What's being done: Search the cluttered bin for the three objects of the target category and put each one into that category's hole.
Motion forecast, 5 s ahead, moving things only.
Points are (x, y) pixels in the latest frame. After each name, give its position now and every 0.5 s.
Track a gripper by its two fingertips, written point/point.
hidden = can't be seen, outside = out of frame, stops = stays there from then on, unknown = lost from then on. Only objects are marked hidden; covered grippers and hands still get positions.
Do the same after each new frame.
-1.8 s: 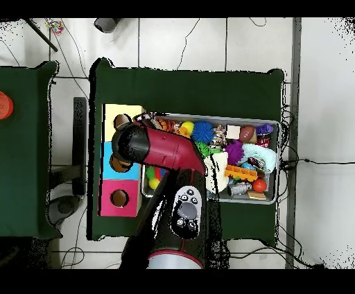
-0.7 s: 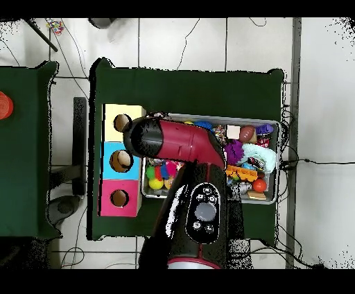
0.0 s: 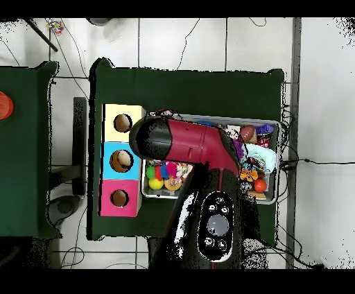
robot gripper: (161, 128)/(179, 131) (149, 128)/(167, 130) (136, 127)/(154, 128) (128, 127)/(145, 128) (129, 129)/(147, 129) (136, 131)/(154, 131) (143, 131)/(161, 131) (145, 131)/(162, 130) (148, 131)/(166, 131) (152, 133)/(170, 133) (154, 136)/(172, 136)

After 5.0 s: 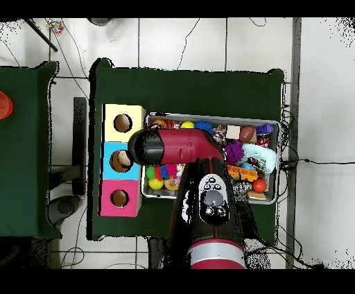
grey spotted plush toy: hidden hidden (164, 141) (164, 141) (164, 141) (164, 141) (164, 141) (164, 140) (165, 137) (166, 132) (165, 130)
robot gripper: (154, 136)/(172, 136) (151, 140)/(168, 139) (153, 142)/(170, 140) (159, 142)/(175, 141) (160, 142)/(176, 141) (157, 143)/(174, 141) (156, 143)/(169, 141) (159, 142)/(167, 140) (160, 140)/(167, 138) (160, 136)/(168, 134) (160, 134)/(167, 132)

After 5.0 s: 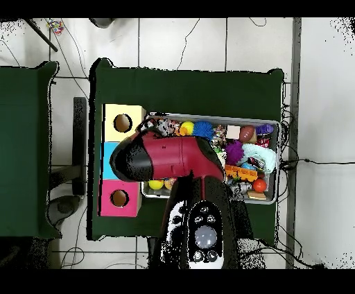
grey spotted plush toy: (165, 130) (160, 128) (147, 134) (134, 140) (120, 149) (132, 158) (144, 166) (146, 171) (141, 172) (135, 172) (131, 169)
robot gripper: (160, 134)/(167, 132) (154, 133)/(161, 130) (142, 138)/(149, 136) (128, 145)/(135, 142) (114, 154)/(121, 151) (126, 162)/(133, 160) (138, 170)/(145, 168) (140, 174)/(147, 172) (135, 176)/(143, 173) (130, 176)/(137, 174) (126, 173)/(133, 171)

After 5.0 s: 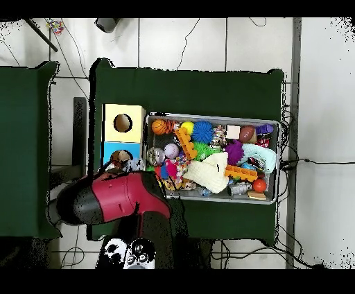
grey spotted plush toy: (131, 169) (123, 159) hidden hidden hidden (116, 157) (118, 157) (120, 156) (121, 153) (122, 154) (122, 157)
robot gripper: (126, 173)/(133, 171) (118, 163)/(125, 161) (113, 162)/(120, 160) (110, 161)/(117, 159) (111, 161)/(118, 159) (112, 161)/(119, 158) (114, 161)/(121, 158) (115, 160)/(123, 157) (116, 158)/(123, 155) (116, 158)/(124, 156) (115, 162)/(128, 158)

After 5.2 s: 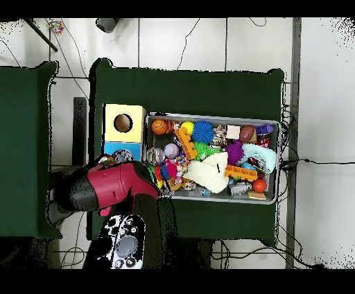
robot gripper: (114, 164)/(130, 159) (115, 179)/(132, 174) (124, 188)/(141, 184) (145, 182)/(162, 178) (160, 170)/(177, 167) (173, 165)/(190, 163) (187, 166)/(204, 165) (168, 170)/(185, 166) (138, 171)/(154, 164) (134, 149)/(149, 140) (130, 137)/(146, 128)

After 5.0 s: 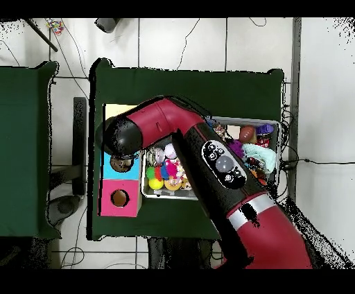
robot gripper: (130, 137)/(146, 128) (126, 152)/(141, 143) (130, 174)/(145, 165) (142, 188)/(158, 179) (158, 192)/(174, 184) (173, 196)/(190, 190) (186, 210)/(204, 204) (198, 220)/(215, 215) (200, 220)/(217, 215) (188, 221)/(205, 215) (181, 222)/(198, 216)

